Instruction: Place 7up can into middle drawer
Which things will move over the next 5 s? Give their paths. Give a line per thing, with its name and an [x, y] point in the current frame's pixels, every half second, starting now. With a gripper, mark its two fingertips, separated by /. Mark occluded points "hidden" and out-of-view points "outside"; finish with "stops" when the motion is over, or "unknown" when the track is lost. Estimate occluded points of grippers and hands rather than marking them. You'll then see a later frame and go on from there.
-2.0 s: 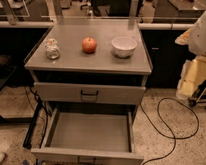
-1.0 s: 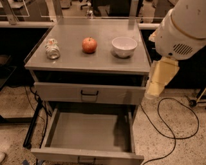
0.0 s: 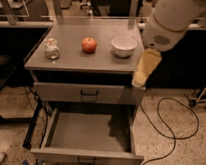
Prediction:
robot gripper: [136, 85]/[143, 36] [129, 77]/[136, 34] [123, 74]/[132, 33] [108, 69]/[117, 31] [100, 65]/[108, 29] [96, 60]/[104, 27] [91, 55]/[100, 24] [90, 54]/[98, 23] [81, 51]/[88, 22] [73, 49]/[79, 21] [69, 49]/[74, 21]

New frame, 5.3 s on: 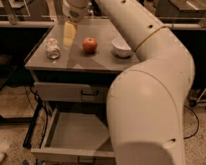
robot gripper: [67, 48]/[70, 21] [64, 48]/[67, 21] [56, 50]/[59, 23] [50, 52]/[54, 26] [50, 54]/[53, 28] [52, 56]/[54, 30] [53, 57]/[55, 31] [52, 58]/[54, 32] [51, 58]/[54, 34] [50, 57]/[54, 37] [49, 56]/[54, 39]

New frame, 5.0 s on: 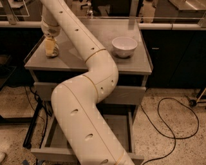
7up can: [52, 47] [52, 46] [53, 44] [54, 39] [55, 34] [54, 32] [54, 23] [52, 23] [51, 24] [49, 28] [48, 31]
robot gripper: [49, 56]/[54, 39] [49, 54]/[54, 41] [49, 49]/[52, 44] [48, 41]/[51, 37] [47, 33]/[51, 30] [46, 31]/[50, 28] [43, 19]/[47, 17] [41, 18]/[45, 17] [39, 17]/[43, 16] [37, 20]/[40, 18] [35, 21]/[39, 19]

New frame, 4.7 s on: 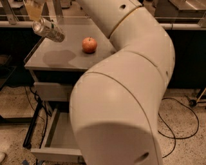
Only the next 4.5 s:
7up can: [49, 30] [48, 34] [48, 49] [48, 62] [50, 63] [60, 81] [78, 97] [78, 98] stops
robot gripper: [36, 21]/[40, 19] [36, 23]/[39, 21] [37, 35]/[40, 33] [38, 45]/[42, 43] [40, 47]/[43, 45] [46, 63]/[48, 60] [50, 78]/[53, 76] [62, 88]/[65, 85] [75, 97]/[77, 95] [83, 103]/[85, 101]

